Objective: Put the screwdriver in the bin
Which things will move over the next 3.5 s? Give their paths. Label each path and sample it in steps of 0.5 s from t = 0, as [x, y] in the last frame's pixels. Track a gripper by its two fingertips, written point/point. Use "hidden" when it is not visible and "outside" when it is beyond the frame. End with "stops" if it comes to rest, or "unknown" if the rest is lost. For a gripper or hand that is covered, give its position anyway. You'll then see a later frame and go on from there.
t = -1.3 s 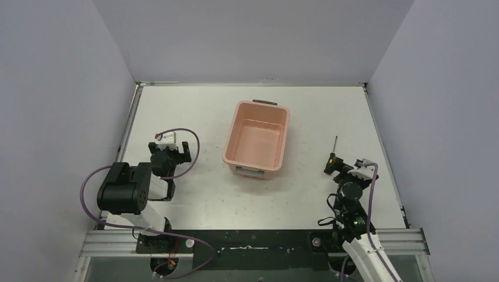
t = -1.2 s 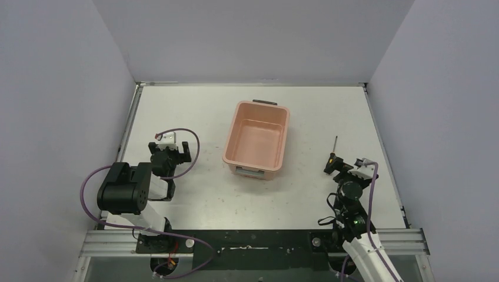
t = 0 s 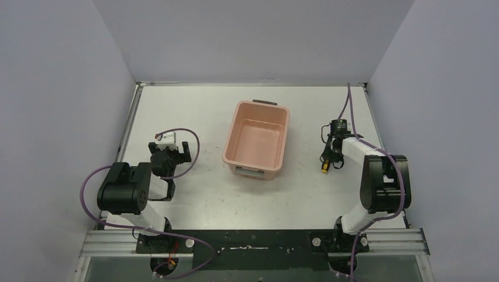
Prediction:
black and yellow screwdriver: [331, 155] [307, 153] [280, 150] [258, 147] stops
right gripper: [324, 160]/[331, 161] [302, 158]/[309, 159] [276, 156]/[283, 156] [255, 154]/[262, 155] [249, 144]/[273, 145] [260, 131]/[297, 130] [309, 151]/[350, 153] [321, 165]/[363, 168]

